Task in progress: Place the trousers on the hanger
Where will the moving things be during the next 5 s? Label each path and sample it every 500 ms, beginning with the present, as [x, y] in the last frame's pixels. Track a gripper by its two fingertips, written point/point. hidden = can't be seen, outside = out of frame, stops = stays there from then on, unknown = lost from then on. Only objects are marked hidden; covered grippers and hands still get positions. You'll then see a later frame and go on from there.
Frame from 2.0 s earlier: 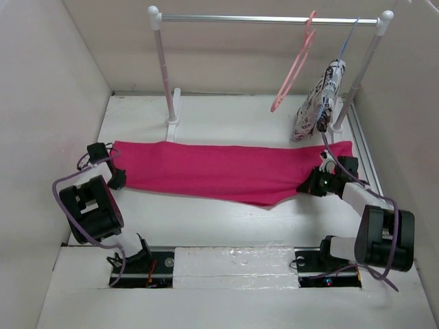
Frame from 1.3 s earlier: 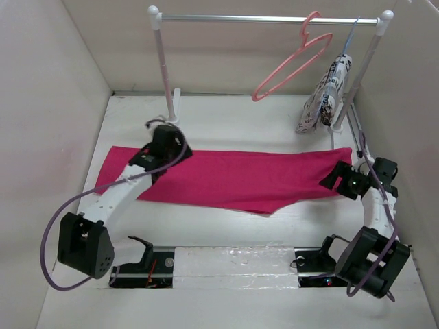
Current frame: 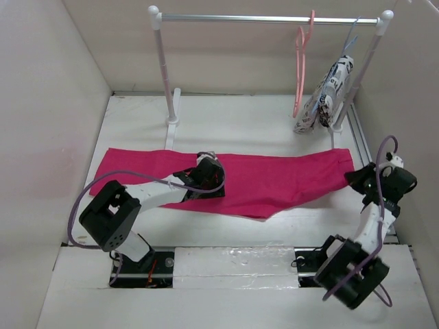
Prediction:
magenta trousers: [226, 182] [232, 182] [226, 180] [215, 179] [199, 180] [175, 185] [176, 185] [180, 184] [183, 183] stops
robot's left gripper: [209, 194]/[223, 193] [226, 202]/[228, 202] [264, 213]/[265, 214] [240, 189]/[242, 189] [119, 115]/[122, 113] [107, 135]/[120, 126] [143, 177]/[152, 170] [141, 191]/[145, 181] [185, 120]/[187, 119] [212, 141]/[223, 141] [211, 146]/[221, 145]
robot's right gripper: [347, 173]/[348, 174] [348, 139]/[349, 139] [328, 141]/[329, 141] [256, 131]/[256, 131] [173, 122]/[173, 121] [152, 187]/[161, 180] [213, 201]/[213, 201] [237, 196]/[239, 194] [256, 71]/[256, 71] [307, 70]/[330, 59] [309, 84]/[316, 81]

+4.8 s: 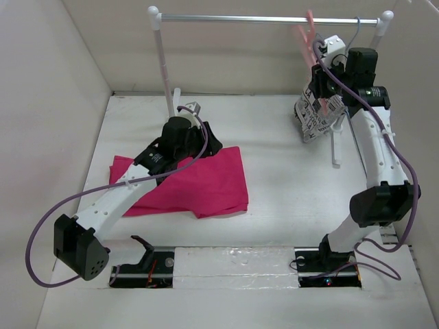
pink plastic hanger: [313, 63] [293, 49] [281, 79] [264, 102] [253, 119] [245, 150] [243, 170] [242, 178] [241, 178] [239, 179] [237, 179]
robot's left gripper: [211, 146]/[221, 145] [217, 118]/[232, 116] [233, 100]/[249, 98] [251, 105]/[267, 103] [259, 109]/[261, 109] [242, 157]/[244, 156] [236, 181]/[238, 180] [238, 180]/[239, 179] [235, 181]/[236, 180] [233, 183]/[234, 182] [231, 181]/[232, 180]
robot's right gripper: [311, 86]/[319, 82] [310, 75]/[310, 75] [298, 105]/[298, 105] [270, 129]/[270, 129] [257, 142]/[269, 133] [269, 160]/[269, 160] [247, 173]/[249, 171] [239, 181]/[245, 177] [236, 186]/[243, 181] [238, 183]/[246, 177] [240, 182]/[240, 182]

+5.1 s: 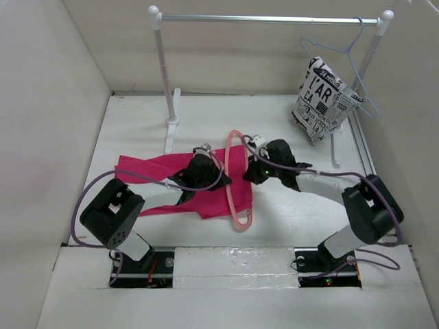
magenta trousers: [188, 183] [221, 175] [225, 175] [223, 177] [227, 172] [220, 168] [220, 165] [228, 162] [228, 158] [237, 143] [265, 120]
pink plastic hanger: [235, 178] [226, 180] [218, 175] [217, 172] [225, 157] [222, 146] [221, 139] [226, 137] [228, 137] [236, 122] [266, 94]
robot's left gripper: [228, 180]/[230, 180] [220, 182]/[222, 181] [213, 175]/[215, 175] [213, 173]/[216, 173] [223, 154]/[226, 154] [221, 134]/[224, 133] [222, 129]/[225, 129] [227, 129]/[229, 129] [226, 132]/[229, 131] [225, 117]/[242, 115] [222, 105]/[243, 105]
robot's right gripper: [245, 176]/[245, 176] [281, 162]/[281, 162] [285, 166]/[285, 166] [281, 173]/[287, 171] [240, 172]/[251, 160] [210, 167]/[220, 159] [217, 161]/[226, 152] [207, 164]/[218, 156] [207, 170]/[208, 170] [217, 164]/[219, 163] [244, 125]/[245, 125]

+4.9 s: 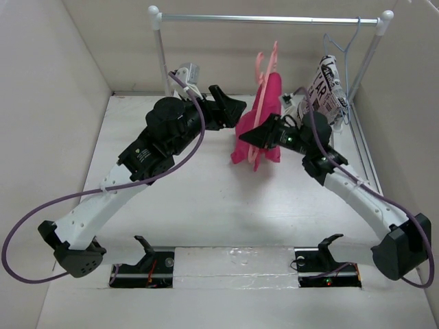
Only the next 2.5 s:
magenta trousers: [261, 123] [294, 94] [285, 92] [289, 96] [291, 98] [292, 101]
pink plastic hanger: [263, 99] [292, 59] [292, 58] [293, 59] [296, 62] [299, 66]
robot's left gripper: [224, 103]/[244, 102] [219, 127]/[238, 126] [219, 130]/[238, 130] [220, 133]/[239, 132] [210, 130]/[234, 129] [197, 122]/[226, 120]
robot's right gripper: [240, 134]/[241, 134] [258, 88]/[259, 89] [262, 77]/[263, 78] [262, 78]/[262, 79] [270, 78]/[281, 79] [309, 81]/[334, 80]

